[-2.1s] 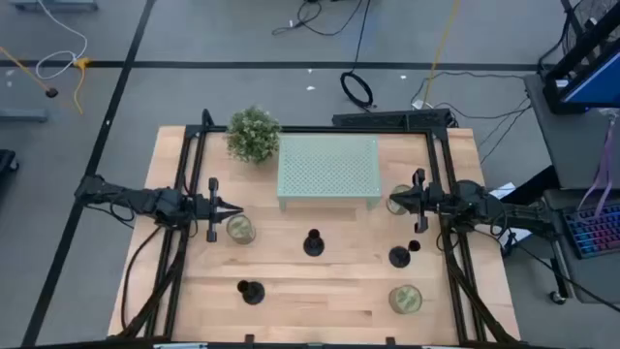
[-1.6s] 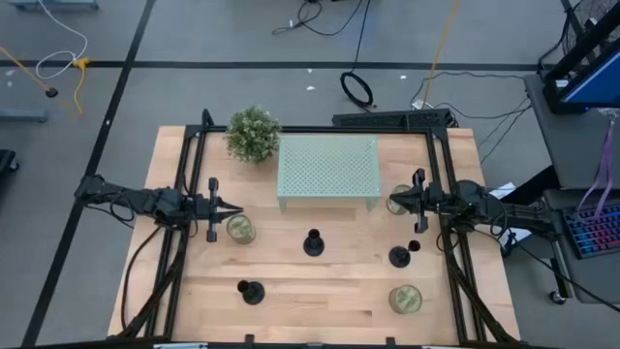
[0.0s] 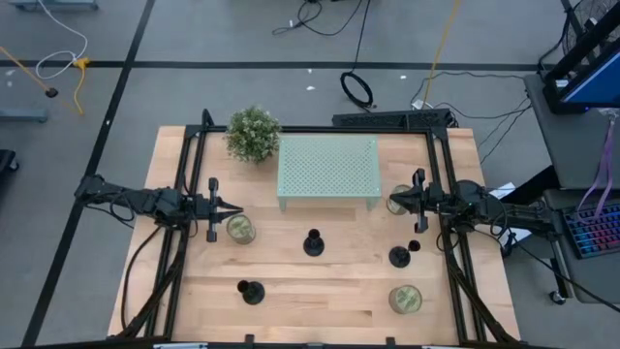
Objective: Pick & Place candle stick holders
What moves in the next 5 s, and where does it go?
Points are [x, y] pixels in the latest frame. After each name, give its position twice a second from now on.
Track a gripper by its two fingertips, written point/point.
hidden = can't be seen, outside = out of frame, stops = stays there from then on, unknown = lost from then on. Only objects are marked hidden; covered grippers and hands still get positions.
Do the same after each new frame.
robot's left gripper: [243, 210]/[243, 211] [243, 210]/[243, 211] [243, 210]/[243, 211] [243, 210]/[243, 212] [241, 206]/[241, 207] [241, 206]/[241, 207] [241, 206]/[241, 208] [241, 206]/[241, 208] [239, 210]/[239, 212] [244, 204]/[242, 216] [244, 197]/[243, 209]
robot's right gripper: [391, 198]/[391, 198] [391, 198]/[391, 198] [391, 198]/[391, 198] [391, 198]/[391, 198] [391, 198]/[391, 198] [393, 196]/[393, 196] [393, 199]/[393, 193] [392, 210]/[390, 200] [405, 230]/[398, 220] [412, 254]/[399, 242] [406, 264]/[394, 252]

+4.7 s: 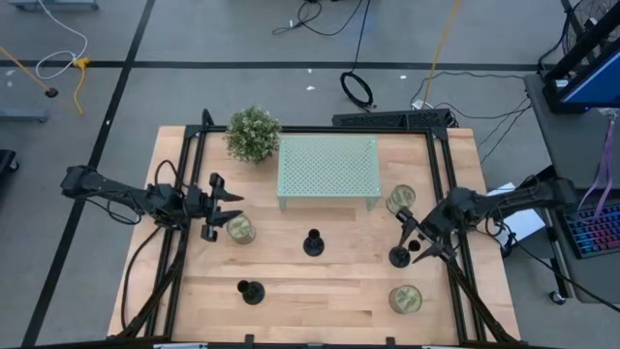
black candlestick holder: [404, 254] [396, 238] [388, 222] [385, 197] [376, 151] [361, 137] stops
robot's left gripper: [244, 199]/[243, 211] [244, 197]/[243, 209] [246, 199]/[246, 212] [245, 198]/[245, 211] [239, 185]/[241, 198] stops
robot's right gripper: [412, 263]/[398, 250] [404, 264]/[393, 254] [395, 255]/[392, 252] [394, 181]/[394, 176] [357, 128]/[360, 124] [349, 109]/[352, 107] [348, 109]/[350, 107] [349, 111]/[353, 108] [349, 119]/[359, 111] [359, 133]/[370, 121] [357, 199]/[358, 183]

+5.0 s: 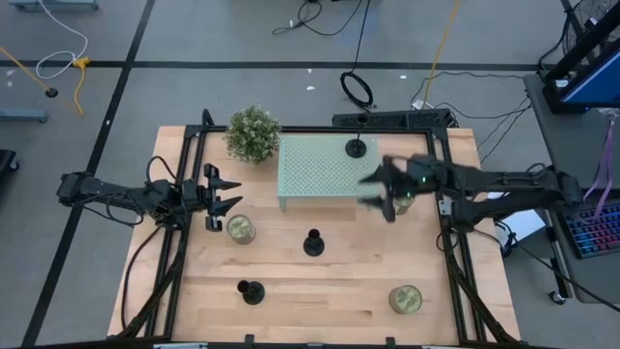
black candlestick holder: [314, 243] [314, 243] [314, 243] [314, 243] [311, 241] [322, 194] [325, 169] [329, 145] stops
robot's left gripper: [241, 185]/[242, 198] [244, 187]/[244, 200] [257, 189]/[258, 201] [259, 190]/[260, 203] [259, 190]/[260, 203] [259, 190]/[260, 203] [259, 190]/[260, 202] [259, 190]/[260, 203] [260, 191]/[261, 204] [260, 207]/[258, 219] [247, 252]/[240, 263]
robot's right gripper: [357, 199]/[358, 183] [344, 244]/[339, 227] [320, 244]/[319, 229] [312, 241]/[312, 234] [310, 235]/[310, 234] [325, 187]/[325, 187] [331, 143]/[332, 142] [334, 135]/[334, 135] [333, 138]/[336, 135] [330, 144]/[336, 138] [337, 159]/[343, 152]

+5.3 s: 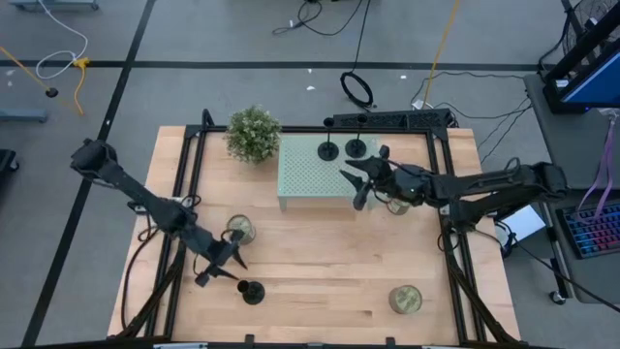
black candlestick holder: [251, 292] [251, 292] [260, 289] [278, 269] [305, 201] [302, 147] [301, 145] stops
robot's left gripper: [247, 270]/[239, 280] [254, 289]/[246, 299] [255, 292]/[253, 294] [287, 274]/[287, 275] [314, 188]/[314, 189] [303, 134]/[303, 134] [301, 132]/[303, 135] [289, 135]/[294, 143] [261, 196]/[264, 206] [251, 230]/[255, 240] [244, 225]/[250, 234]
robot's right gripper: [341, 169]/[346, 161] [341, 182]/[345, 173] [341, 185]/[344, 176] [340, 185]/[344, 176] [340, 187]/[344, 178] [341, 188]/[344, 178] [341, 188]/[345, 179] [341, 189]/[345, 179] [342, 189]/[345, 181] stops

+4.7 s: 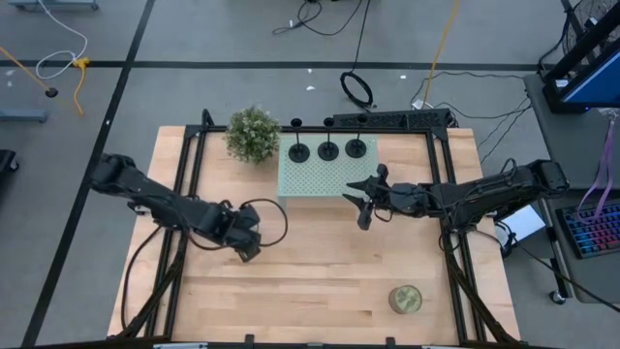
glass jar candle: hidden hidden hidden [274, 223] [296, 187] [298, 178] stops
robot's left gripper: [245, 226]/[250, 235] [244, 226]/[250, 235] [247, 234]/[247, 235] [277, 233]/[277, 233] [301, 189]/[301, 189] [295, 179]/[295, 179] [295, 182]/[295, 182] [297, 179]/[297, 181] [300, 177]/[301, 180] [293, 167]/[294, 170] [296, 167]/[297, 170]
robot's right gripper: [344, 193]/[347, 184] [344, 193]/[347, 184] [344, 193]/[347, 184] [342, 191]/[346, 183] [343, 191]/[346, 183] [343, 192]/[347, 184] [343, 192]/[347, 184] [343, 192]/[347, 184] [355, 213]/[355, 206] [387, 213]/[389, 208] [399, 205]/[401, 201]

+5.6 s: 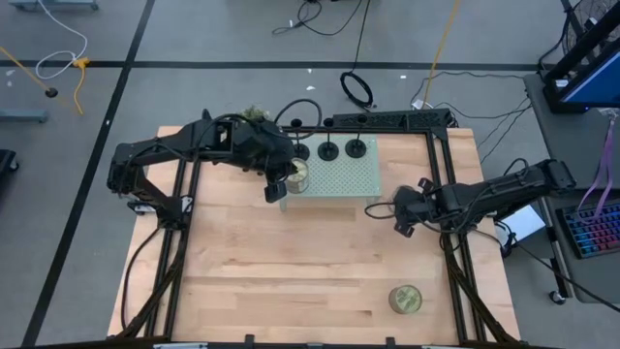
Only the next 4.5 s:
glass jar candle: [400, 200] hidden hidden hidden [331, 182] stops
robot's left gripper: [296, 167]/[297, 170] [294, 173]/[294, 176] [276, 189]/[276, 192] [264, 191]/[264, 194] stops
robot's right gripper: [402, 207]/[405, 203] [405, 213]/[405, 213] [384, 240]/[384, 240] [348, 222]/[348, 222] [331, 188]/[331, 188] [333, 181]/[333, 181] [332, 185]/[332, 184] [324, 184]/[324, 180] [326, 183]/[326, 179] [345, 204]/[344, 199]

